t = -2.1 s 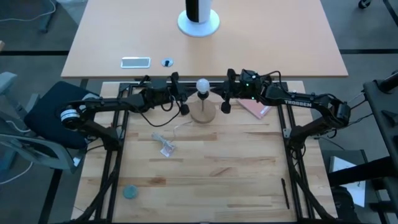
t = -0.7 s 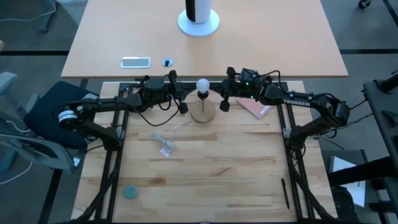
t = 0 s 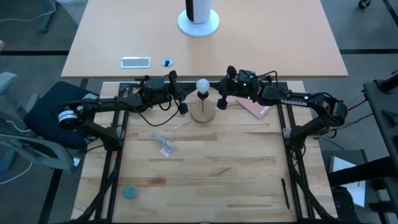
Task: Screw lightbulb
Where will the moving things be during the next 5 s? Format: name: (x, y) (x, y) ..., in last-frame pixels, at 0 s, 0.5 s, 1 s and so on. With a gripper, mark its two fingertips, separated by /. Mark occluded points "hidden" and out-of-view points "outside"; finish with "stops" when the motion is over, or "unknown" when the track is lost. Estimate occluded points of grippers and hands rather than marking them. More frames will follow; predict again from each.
robot's left gripper: (196, 88)/(196, 88) (196, 88)/(196, 88) (195, 87)/(195, 87) (194, 87)/(194, 87) (194, 82)/(194, 82) (198, 86)/(198, 86) (200, 93)/(200, 93) (194, 84)/(194, 84) (201, 77)/(201, 77) (203, 82)/(203, 82) (202, 84)/(202, 84)
robot's right gripper: (210, 84)/(210, 84) (208, 87)/(208, 87) (208, 88)/(208, 88) (212, 87)/(212, 87) (208, 93)/(208, 93) (207, 90)/(207, 90) (208, 88)/(208, 88) (210, 88)/(210, 88) stops

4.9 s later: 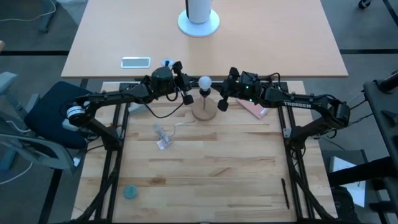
robot's left gripper: (202, 83)/(202, 83) (202, 91)/(202, 91) (198, 81)/(198, 81) (198, 86)/(198, 86) (198, 80)/(198, 80) (196, 86)/(196, 86) (200, 84)/(200, 84) (196, 82)/(196, 82) (201, 80)/(201, 80) (202, 84)/(202, 84) (202, 88)/(202, 88)

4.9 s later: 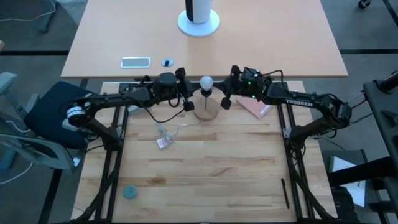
robot's left gripper: (202, 88)/(202, 88) (198, 80)/(198, 80) (201, 84)/(201, 84) (199, 80)/(199, 80) (201, 80)/(201, 80) (202, 87)/(202, 87) (199, 78)/(199, 78) (202, 82)/(202, 82) (199, 80)/(199, 80) (203, 83)/(203, 83) (203, 86)/(203, 86)

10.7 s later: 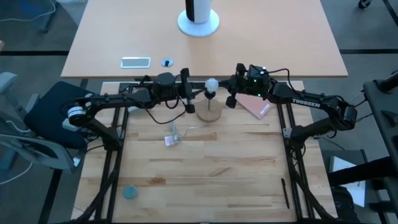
white lightbulb: (211, 86) (210, 87) (210, 88) (210, 88) (211, 88) (211, 88) (214, 89) (224, 101) (232, 124) (236, 142) (239, 152)
robot's left gripper: (207, 89)/(207, 89) (204, 84)/(204, 84) (200, 89)/(200, 89) (203, 89)/(203, 89) (205, 90)/(205, 90) (206, 90)/(206, 90) (204, 87)/(204, 87) (197, 88)/(197, 88) stops
robot's right gripper: (217, 85)/(217, 85) (218, 87)/(218, 87) (217, 92)/(217, 92) (215, 92)/(216, 89) (212, 94)/(215, 84) (207, 93)/(209, 84) (208, 88)/(210, 83) (229, 112)/(230, 107) (234, 128)/(234, 124) (236, 151)/(235, 147) (237, 158)/(236, 153)

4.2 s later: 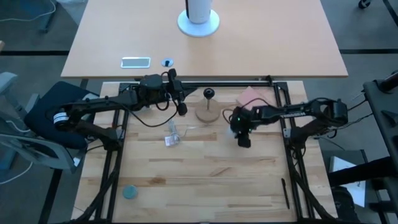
white lightbulb: (233, 132) (238, 149) (239, 153) (237, 157) (237, 161) (237, 161) (235, 157) (236, 160) (237, 162) (235, 158) (236, 159)
robot's left gripper: (197, 88)/(197, 88) (197, 88)/(197, 88) (197, 88)/(197, 88) (197, 88)/(197, 88) (198, 92)/(198, 92) (160, 94)/(160, 94) (141, 98)/(141, 98) (156, 109)/(156, 109) (139, 91)/(139, 91) (124, 83)/(124, 83) (115, 82)/(115, 82)
robot's right gripper: (235, 138)/(235, 134) (237, 155)/(236, 150) (238, 159)/(236, 152) (237, 158)/(235, 149) (239, 159)/(237, 149) (253, 145)/(251, 136) (251, 142)/(250, 136) (256, 136)/(256, 134) (260, 129)/(260, 128) stops

